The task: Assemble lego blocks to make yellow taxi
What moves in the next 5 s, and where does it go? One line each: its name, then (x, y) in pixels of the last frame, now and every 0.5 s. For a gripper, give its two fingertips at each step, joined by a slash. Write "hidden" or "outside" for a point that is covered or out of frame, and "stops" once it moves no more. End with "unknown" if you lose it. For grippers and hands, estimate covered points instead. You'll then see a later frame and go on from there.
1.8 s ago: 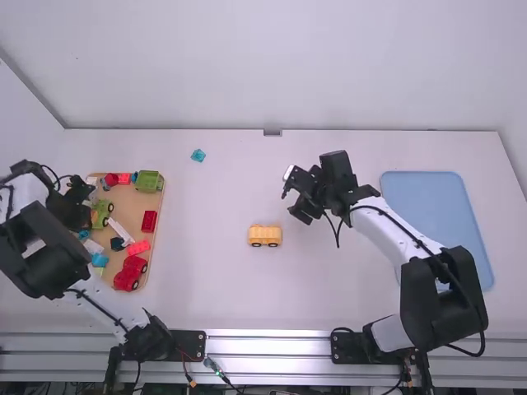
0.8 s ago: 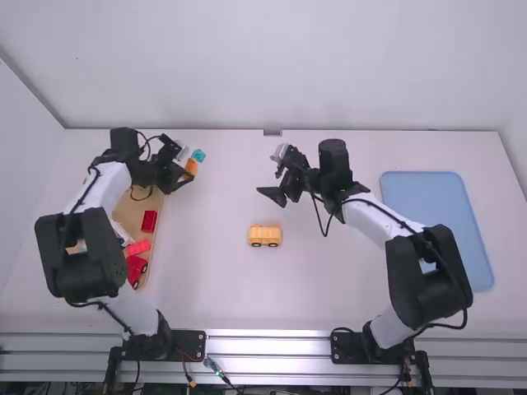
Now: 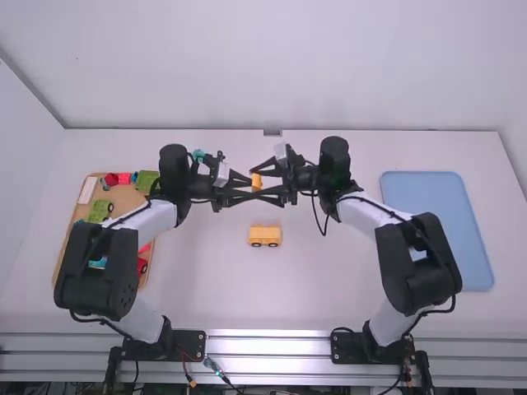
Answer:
yellow lego block: (257, 184) (256, 182) (256, 180) (256, 180) (256, 181) (255, 184) (274, 189) (299, 218) (308, 237) stops
robot's left gripper: (257, 184)/(257, 193) (256, 184)/(257, 192) (256, 181)/(257, 189) (256, 181)/(257, 189) (256, 184)/(257, 192) (256, 181)/(257, 193) (249, 174)/(259, 198) (238, 170)/(255, 190) (236, 169)/(254, 190) (236, 172)/(253, 193) (242, 190)/(254, 216)
robot's right gripper: (253, 194)/(251, 173) (252, 190)/(252, 177) (255, 189)/(255, 176) (257, 190)/(256, 176) (257, 190)/(256, 177) (256, 188)/(255, 178) (271, 181)/(274, 174) (294, 220)/(298, 212) (306, 241)/(307, 233) (303, 249)/(308, 220) (295, 234)/(303, 204)

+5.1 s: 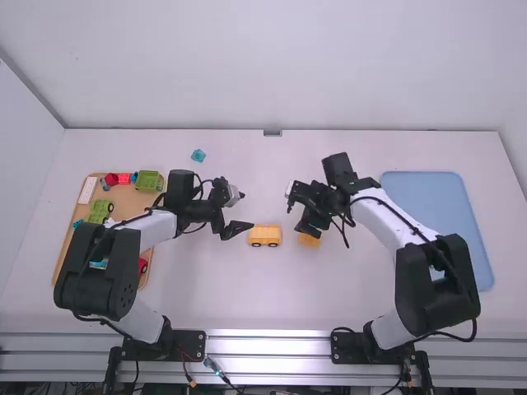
yellow lego block: (309, 239) (309, 239) (309, 239) (307, 238) (305, 236) (293, 230) (275, 230) (272, 229) stops
robot's left gripper: (245, 196)/(253, 224) (255, 208)/(257, 240) (257, 210)/(258, 242) (256, 213)/(258, 244) (262, 219)/(263, 251) (261, 221)/(263, 251) (264, 223)/(265, 244) stops
robot's right gripper: (296, 229)/(305, 199) (301, 249)/(309, 223) (308, 251)/(315, 230) (309, 246)/(311, 235) (306, 239)/(308, 231) (294, 235)/(294, 227) (275, 236)/(275, 227) (273, 235)/(273, 226) (270, 230)/(270, 221) stops

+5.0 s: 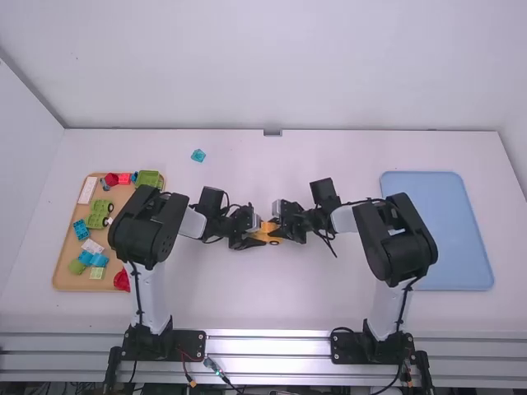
yellow lego block: (268, 228) (267, 226) (266, 226) (268, 227) (269, 228) (268, 227) (264, 231) (305, 208) (347, 185) (385, 193) (415, 208)
yellow lego car base with wheels: (267, 235) (265, 233) (264, 233) (266, 234) (268, 235) (268, 234) (266, 237) (307, 213) (348, 190) (387, 198) (416, 212)
robot's left gripper: (265, 225)/(266, 242) (264, 224)/(265, 241) (263, 223)/(264, 241) (266, 225)/(267, 243) (266, 225)/(267, 243) (264, 221)/(266, 249) (245, 196)/(252, 228) (241, 193)/(249, 227) (229, 181)/(248, 210) (224, 181)/(245, 208) (224, 180)/(246, 207)
robot's right gripper: (269, 233)/(269, 225) (267, 234)/(267, 225) (266, 232)/(266, 223) (264, 238)/(264, 226) (272, 240)/(271, 224) (284, 241)/(285, 210) (263, 246)/(265, 218) (264, 239)/(264, 223) (324, 199)/(334, 185) (411, 198)/(430, 195) (404, 213)/(434, 213)

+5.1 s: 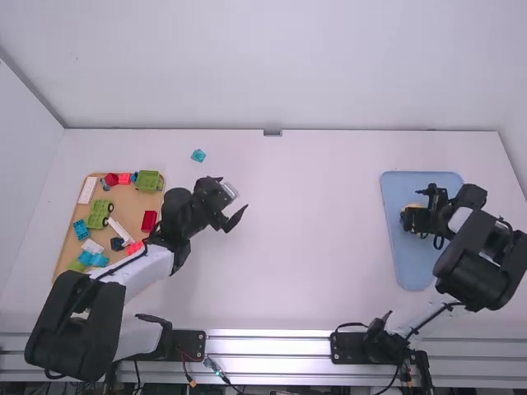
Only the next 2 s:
robot's left gripper: (223, 179)/(246, 205) (211, 168)/(240, 187) (188, 173)/(218, 187) (162, 206)/(184, 208) (172, 235)/(180, 236)
robot's right gripper: (403, 217)/(433, 218) (382, 188)/(418, 185) (368, 171)/(405, 164) (372, 172)/(398, 172) (381, 191)/(392, 191)

